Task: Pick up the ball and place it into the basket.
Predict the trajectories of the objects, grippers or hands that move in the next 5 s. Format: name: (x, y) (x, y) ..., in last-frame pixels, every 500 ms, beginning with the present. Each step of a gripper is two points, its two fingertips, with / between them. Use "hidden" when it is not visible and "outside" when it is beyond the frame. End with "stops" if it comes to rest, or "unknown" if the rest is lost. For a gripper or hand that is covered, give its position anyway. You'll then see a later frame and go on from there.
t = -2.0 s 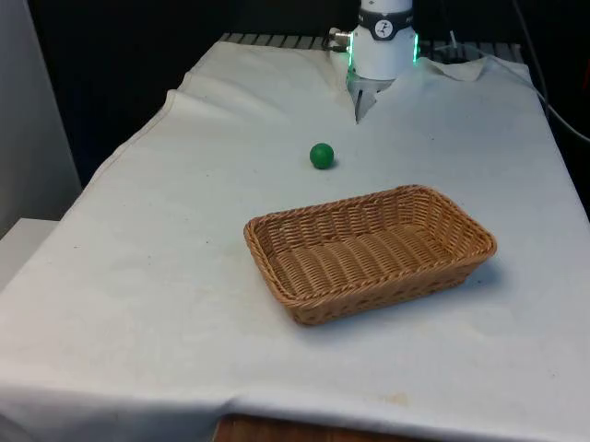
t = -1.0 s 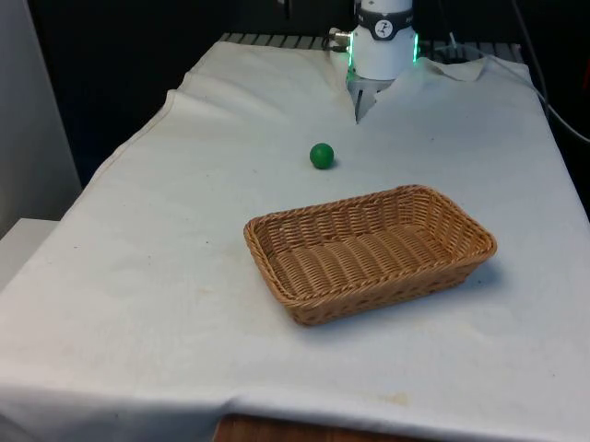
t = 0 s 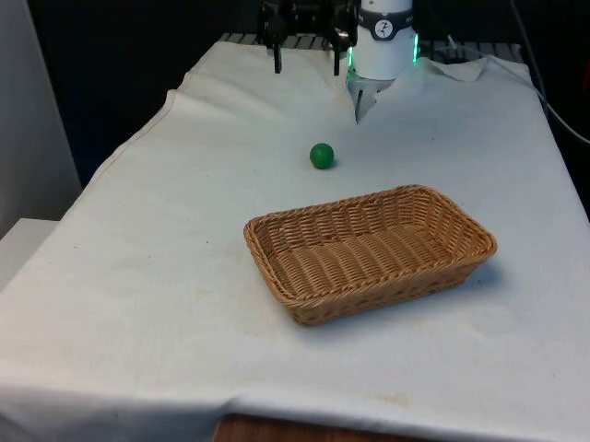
green ball: (322, 156) (322, 156) (322, 156) (322, 156) (322, 156) (322, 156) (322, 156) (326, 156) (331, 154) (340, 143) (358, 129)
black two-finger gripper: (277, 72)/(336, 75) (278, 94)/(333, 96) (282, 112)/(336, 112) (288, 126)/(341, 126) (295, 138)/(347, 138) (300, 149)/(351, 149) (301, 154)/(353, 155) (312, 161)/(344, 161) (317, 159)/(345, 159) (326, 149)/(355, 149) (343, 137)/(374, 136)

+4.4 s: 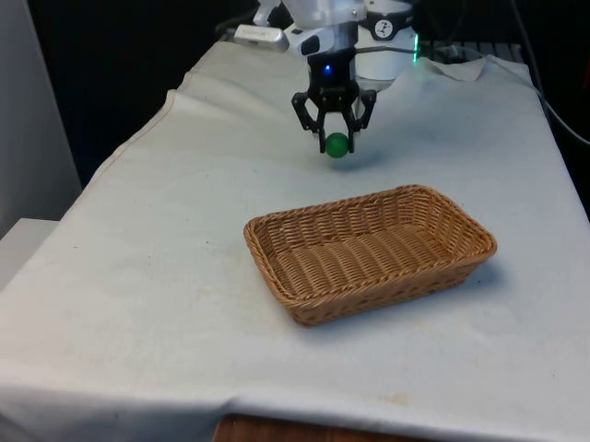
green ball: (336, 146) (354, 132) (372, 118) (390, 105) (408, 114) (425, 123) (436, 146) (433, 187) (427, 215) (426, 237) (428, 254)
black two-finger gripper: (323, 152)/(351, 152) (340, 139)/(370, 138) (356, 127)/(389, 125) (373, 114)/(407, 111) (390, 124)/(426, 121) (407, 133)/(445, 131) (417, 156)/(456, 155) (413, 197)/(453, 195) (406, 221)/(450, 220) (396, 228)/(457, 227) (388, 226)/(461, 224)

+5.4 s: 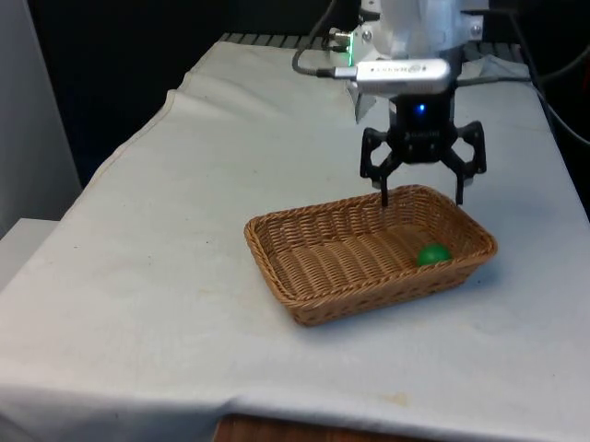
black two-finger gripper: (384, 205)/(459, 203) (381, 165)/(456, 160) (378, 125)/(453, 120) (373, 103)/(447, 99) (369, 81)/(442, 78) (365, 67)/(436, 67) (353, 47)/(424, 49) (340, 24)/(411, 25) (331, 10)/(401, 11) outside outside

